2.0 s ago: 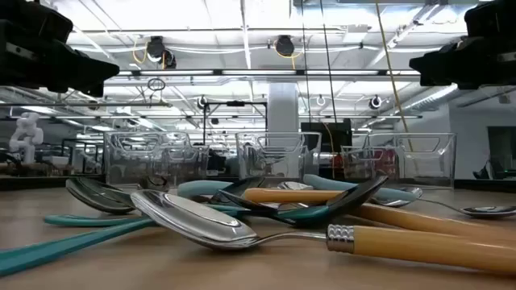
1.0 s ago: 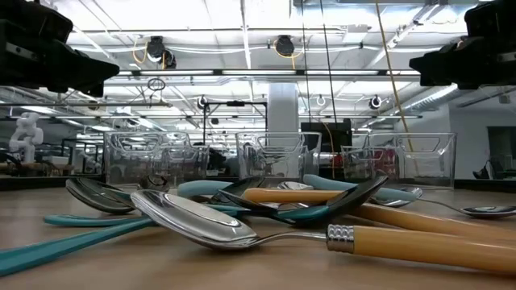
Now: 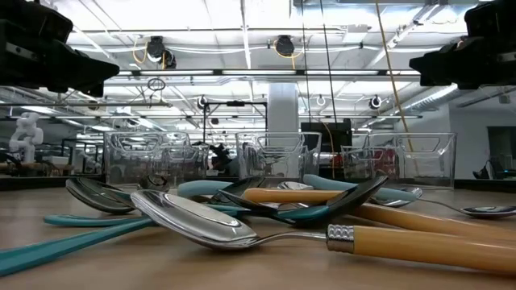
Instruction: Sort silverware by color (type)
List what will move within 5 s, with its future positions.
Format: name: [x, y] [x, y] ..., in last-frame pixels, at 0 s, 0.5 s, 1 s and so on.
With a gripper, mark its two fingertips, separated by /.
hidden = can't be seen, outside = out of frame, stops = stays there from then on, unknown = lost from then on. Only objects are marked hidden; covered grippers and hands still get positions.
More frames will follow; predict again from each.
robot's left gripper: [117, 70]/[117, 70] [117, 71]/[117, 71] [117, 70]/[117, 70] [118, 69]/[118, 69] [118, 67]/[118, 67] [118, 67]/[118, 67] [118, 67]/[118, 67] [118, 68]/[118, 68] [123, 71]/[123, 71] [126, 71]/[126, 71] [132, 48]/[132, 48]
robot's right gripper: [412, 84]/[411, 84] [412, 83]/[411, 83] [412, 83]/[411, 84] [414, 63]/[413, 64] [397, 20]/[397, 21] outside [376, 1]/[376, 1] outside [355, 20]/[355, 20] [366, 47]/[366, 47] [385, 85]/[385, 85]

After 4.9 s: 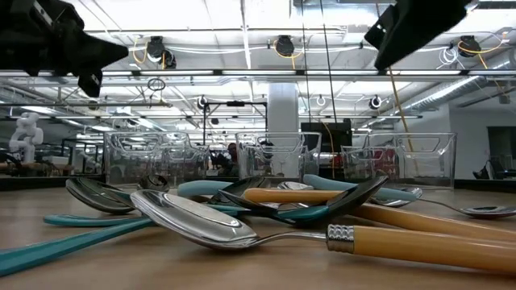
spoon with light blue handle: [406, 197] [406, 197] [406, 197] [406, 197] [406, 197] [406, 197] [412, 195] [410, 193] [406, 193] [427, 172] [429, 139]
robot's left gripper: [129, 51]/[129, 51] [156, 15]/[156, 15] [206, 8]/[206, 8] [234, 33]/[234, 33] [235, 33]/[235, 33] [235, 32]/[235, 32] [236, 32]/[236, 32] [257, 30]/[257, 30] [280, 7]/[280, 7] outside [298, 20]/[298, 20]
robot's right gripper: [377, 78]/[377, 78] [411, 116]/[411, 116] [409, 118]/[409, 118] [429, 138]/[429, 138] [432, 178]/[422, 177] [425, 198]/[408, 194] [431, 232]/[412, 224] [424, 231]/[416, 227] [421, 226]/[418, 224] [443, 202]/[440, 201] [440, 169]/[436, 169]

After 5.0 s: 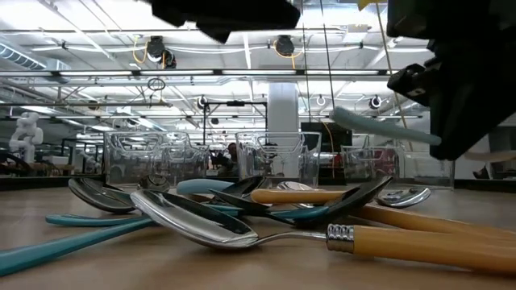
spoon with light blue handle: [429, 139] [419, 90] [413, 42] [416, 24] [401, 15] [381, 7] [364, 1] [356, 0] hidden hidden hidden
robot's left gripper: [298, 20]/[298, 20] [299, 22]/[299, 22] [304, 9]/[304, 9] [305, 9]/[305, 9] [310, 22]/[310, 22] [323, 11]/[325, 8] [323, 8]/outside outside outside outside outside
robot's right gripper: [440, 169]/[436, 169] [431, 121]/[428, 122] [416, 68]/[413, 69] [412, 37]/[410, 39] [389, 33]/[388, 34] [360, 20]/[360, 21] [344, 2]/[345, 3] outside outside outside outside

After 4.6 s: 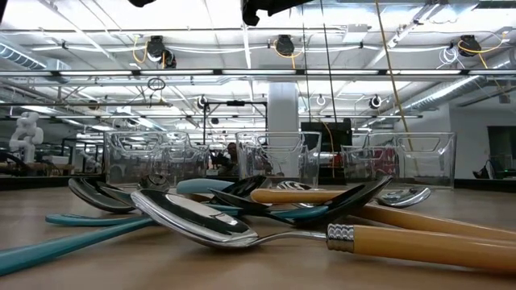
spoon with light blue handle: hidden hidden hidden [330, 1] [327, 8] [327, 14] [326, 16] [325, 17] [330, 14] [341, 9] [352, 14]
robot's left gripper: outside outside outside [331, 2]/[332, 2] [330, 28]/[330, 28] [330, 37]/[330, 37] [330, 38]/[331, 37] [328, 39]/[331, 35] [323, 39]/[337, 25] [320, 35]/[333, 21] [319, 37]/[332, 24]

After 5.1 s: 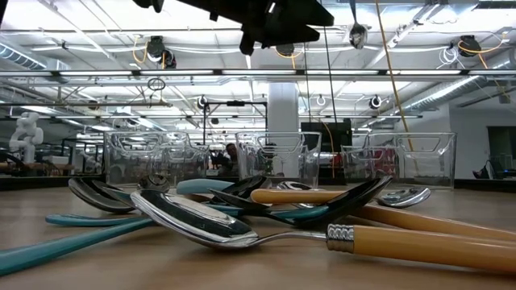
spoon with light blue handle: [354, 14] [358, 31] [362, 48] [366, 67] [370, 91] [374, 109] [383, 126] [393, 143] [401, 158] [401, 165] [397, 180]
robot's right gripper: outside outside [350, 31]/[352, 31] [351, 53]/[352, 53] [351, 75]/[353, 75] [355, 95]/[357, 95] [368, 117]/[370, 117] [375, 132]/[377, 131] [381, 143]/[384, 143] [377, 157]/[379, 156] [379, 156]/[384, 154]

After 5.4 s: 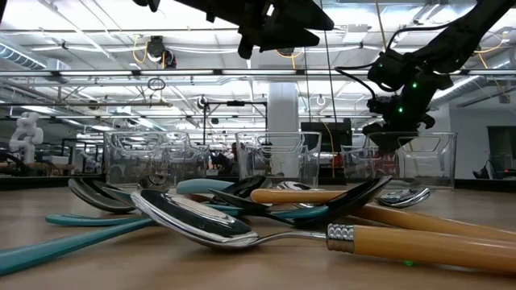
robot's left gripper: [319, 42]/[332, 27] [315, 52]/[328, 40] [301, 80]/[313, 72] [283, 91]/[294, 82] [278, 94]/[288, 85] [251, 113]/[259, 107] [241, 118]/[246, 112] [224, 152]/[226, 153] [205, 181]/[202, 187] [217, 144]/[216, 144] [216, 162]/[216, 166]
robot's right gripper: [378, 156]/[388, 152] [380, 139]/[391, 137] [369, 100]/[376, 106] [378, 79]/[379, 91] [392, 65]/[384, 82] [397, 84]/[382, 95] [382, 77]/[364, 84] [381, 76]/[362, 82] [383, 80]/[365, 87] [389, 81]/[370, 87] [391, 85]/[372, 91]

